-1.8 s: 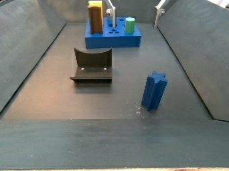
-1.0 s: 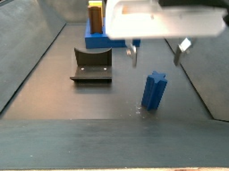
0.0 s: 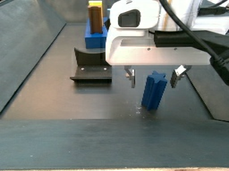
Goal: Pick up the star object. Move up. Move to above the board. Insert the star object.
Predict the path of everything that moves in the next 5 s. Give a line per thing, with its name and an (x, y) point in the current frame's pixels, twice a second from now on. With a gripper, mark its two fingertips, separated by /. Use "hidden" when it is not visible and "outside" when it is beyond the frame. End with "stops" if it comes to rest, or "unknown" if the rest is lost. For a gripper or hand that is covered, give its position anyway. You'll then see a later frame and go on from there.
blue star-shaped peg: (154, 91) (154, 91) (154, 91) (154, 90) (155, 86) (157, 66) (159, 45) (159, 21) (159, 9) hidden hidden
gripper: (135, 86)/(170, 86) (136, 90)/(169, 90) (146, 90)/(161, 90) (147, 90)/(162, 90) (147, 85)/(162, 85) (149, 67)/(167, 66) (146, 42)/(168, 40) (144, 11)/(169, 8) outside outside outside

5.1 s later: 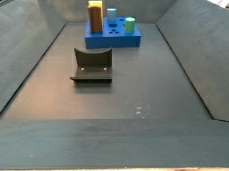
blue star-shaped peg: hidden hidden hidden hidden (121, 0) (121, 3) (126, 9) (127, 12) (127, 14) (127, 16) (127, 18)
gripper: outside outside outside outside outside outside (122, 8)/(130, 9) (122, 10)/(131, 10) (122, 11)/(131, 12) (123, 12)/(131, 12) (124, 13)/(132, 14)

